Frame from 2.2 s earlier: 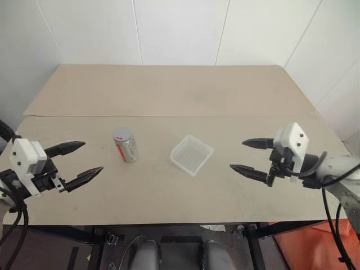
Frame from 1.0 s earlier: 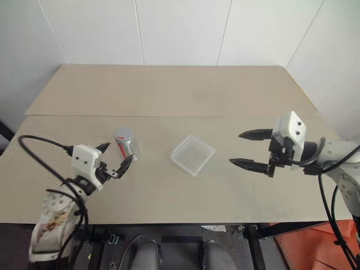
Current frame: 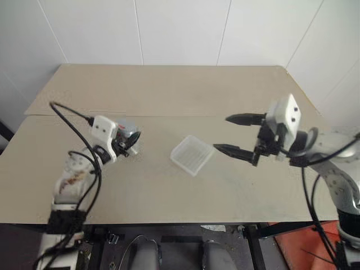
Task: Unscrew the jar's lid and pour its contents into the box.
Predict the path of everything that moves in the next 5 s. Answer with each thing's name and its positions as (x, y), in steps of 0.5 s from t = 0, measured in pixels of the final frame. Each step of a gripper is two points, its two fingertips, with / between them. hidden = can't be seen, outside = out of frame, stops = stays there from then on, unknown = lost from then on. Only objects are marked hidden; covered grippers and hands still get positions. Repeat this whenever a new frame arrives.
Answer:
silver jar with red stripe: (129, 140) (155, 123) (169, 121) (170, 121) (169, 133) (165, 139) (160, 130) (159, 124) (160, 126) (156, 128) (153, 130)
grey lid with red mark: (125, 127) (153, 106) (167, 103) (167, 103) (167, 116) (164, 123) (158, 114) (157, 107) (158, 109) (154, 111) (150, 112)
left gripper: (120, 125)/(141, 132) (157, 109)/(166, 125) (173, 107)/(179, 124) (174, 107)/(180, 124) (175, 119)/(180, 138) (174, 125)/(177, 145) (169, 116)/(172, 134) (166, 110)/(171, 127) (167, 112)/(172, 129) (164, 114)/(169, 131) (161, 114)/(165, 133)
right gripper: (225, 119)/(213, 145) (175, 97)/(162, 122) (165, 92)/(151, 113) (161, 94)/(150, 111) (156, 108)/(155, 128) (154, 112)/(160, 135) (159, 96)/(158, 122) (159, 90)/(148, 115) (151, 95)/(141, 117) (168, 93)/(157, 113) (181, 88)/(169, 109)

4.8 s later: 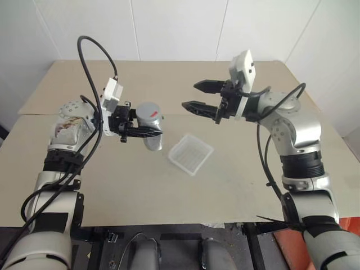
silver jar with red stripe: (151, 129) (157, 130) (157, 130) (157, 129) (155, 130) (160, 133) stops
grey lid with red mark: (148, 112) (154, 113) (155, 113) (155, 111) (152, 113) (159, 115) (158, 114) stops
left gripper: (159, 114)/(163, 133) (164, 115)/(168, 133) (165, 115)/(169, 133) (165, 114)/(169, 132) (163, 115)/(166, 133) (168, 118)/(172, 136) stops
right gripper: (193, 86)/(181, 104) (161, 91)/(151, 115) (146, 92)/(136, 117) (151, 94)/(139, 118) (199, 87)/(184, 106) (169, 89)/(157, 115) (159, 95)/(147, 121) (156, 96)/(146, 121) (166, 97)/(156, 122) (185, 96)/(173, 119) (161, 99)/(148, 123)

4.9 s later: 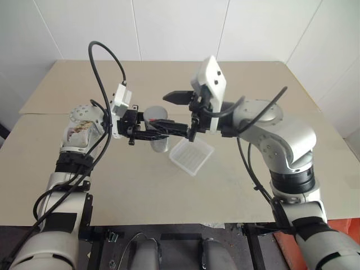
silver jar with red stripe: (158, 132) (159, 132) (159, 132) (158, 134) (159, 126) (172, 104) (197, 118) (193, 114) (170, 119) (181, 105) (198, 113)
grey lid with red mark: (155, 115) (156, 115) (156, 114) (178, 90) (241, 152) (243, 158) stops
left gripper: (165, 118)/(169, 136) (166, 118)/(170, 136) (166, 118)/(170, 136) (167, 121)/(170, 139) (168, 114)/(172, 130) (176, 101)/(184, 95) (204, 117)/(211, 121) (197, 116)/(207, 112) (165, 112)/(181, 114) (182, 102)/(194, 104) (206, 116)/(212, 118)
right gripper: (162, 98)/(149, 123) (156, 101)/(143, 124) (153, 103)/(142, 123) (175, 82)/(164, 97) (240, 143)/(228, 148) (236, 141)/(225, 154) (228, 135)/(217, 150) (226, 135)/(214, 149) (223, 135)/(211, 149) (223, 133)/(211, 147) (224, 129)/(211, 143)

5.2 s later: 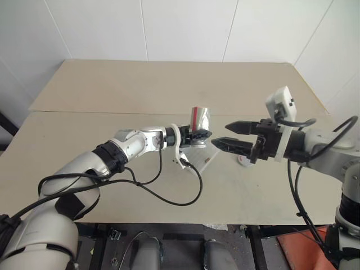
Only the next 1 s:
silver jar with red stripe: (200, 127) (177, 129) (155, 133)
left gripper: (207, 128)/(213, 133) (177, 124)/(189, 129) (146, 121)/(166, 128)

